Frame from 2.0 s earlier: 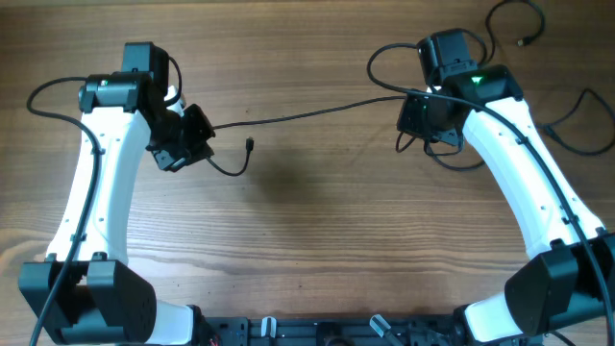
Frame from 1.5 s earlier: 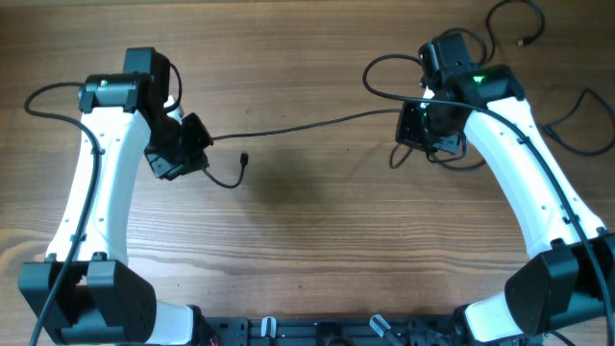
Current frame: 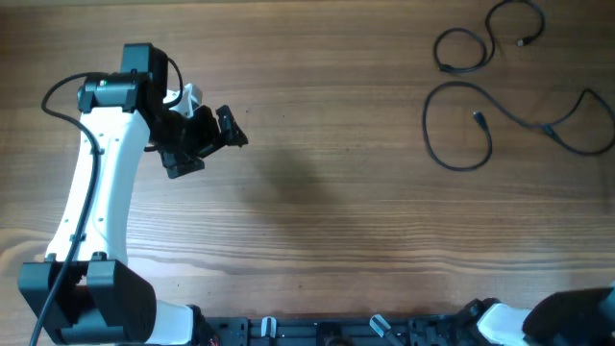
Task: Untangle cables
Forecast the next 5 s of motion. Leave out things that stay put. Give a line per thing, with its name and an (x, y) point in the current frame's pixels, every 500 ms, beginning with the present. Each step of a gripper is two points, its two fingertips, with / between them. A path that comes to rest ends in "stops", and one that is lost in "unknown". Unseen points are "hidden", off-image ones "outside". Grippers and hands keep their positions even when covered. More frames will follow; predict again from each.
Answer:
thin black cable: hidden hidden hidden hidden hidden hidden hidden hidden (545, 198) (549, 192) (554, 188)
robot's left gripper: (206, 164)/(246, 141) (206, 161)/(246, 138) (206, 161)/(246, 138) (206, 158)/(246, 135) (206, 156)/(246, 133) (206, 154)/(246, 132) (204, 154)/(244, 132) (204, 152)/(244, 130) (204, 152)/(244, 130) stops
robot's right gripper: outside (535, 125)/(563, 166) outside (598, 280)/(603, 323) (533, 206)/(533, 207) outside (599, 268)/(600, 306) (554, 221)/(554, 222) (504, 174)/(504, 175) (496, 164)/(497, 179) (484, 158)/(498, 196)

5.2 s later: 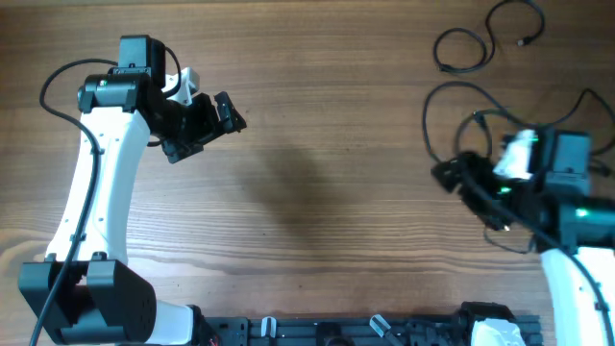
robot's right gripper: (436, 170)/(464, 195) (391, 178)/(429, 205) (404, 183)/(444, 211) (420, 153)/(462, 163) (417, 179)/(464, 166) (428, 178)/(476, 170) (427, 182)/(478, 173) (430, 181)/(482, 172) stops

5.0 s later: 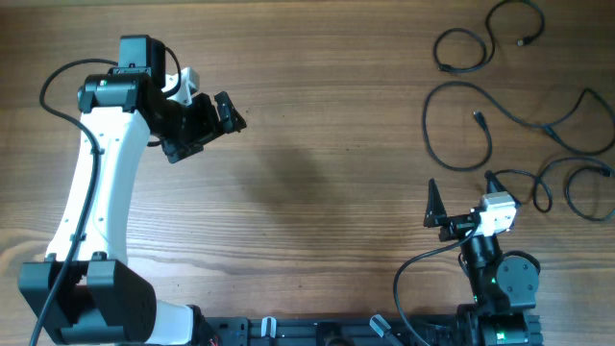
robot's left gripper: (204, 146)/(244, 125) (204, 146)/(244, 125) (204, 146)/(244, 125) (204, 146)/(244, 125) (201, 147)/(242, 126) (197, 147)/(243, 139) (173, 172)/(229, 189) (178, 162)/(232, 180) (178, 169)/(230, 183) (180, 176)/(228, 184) (179, 182)/(227, 186)

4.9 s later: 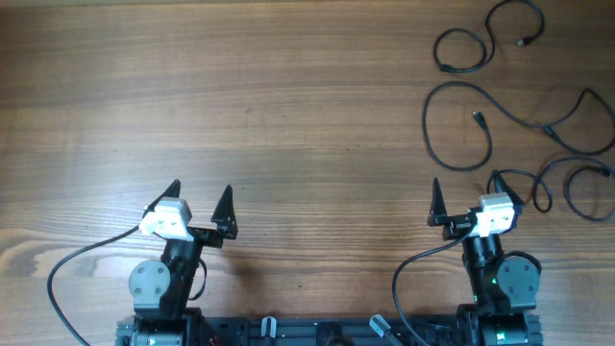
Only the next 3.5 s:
robot's left gripper: (179, 182)/(227, 186) (168, 184)/(217, 183) stops

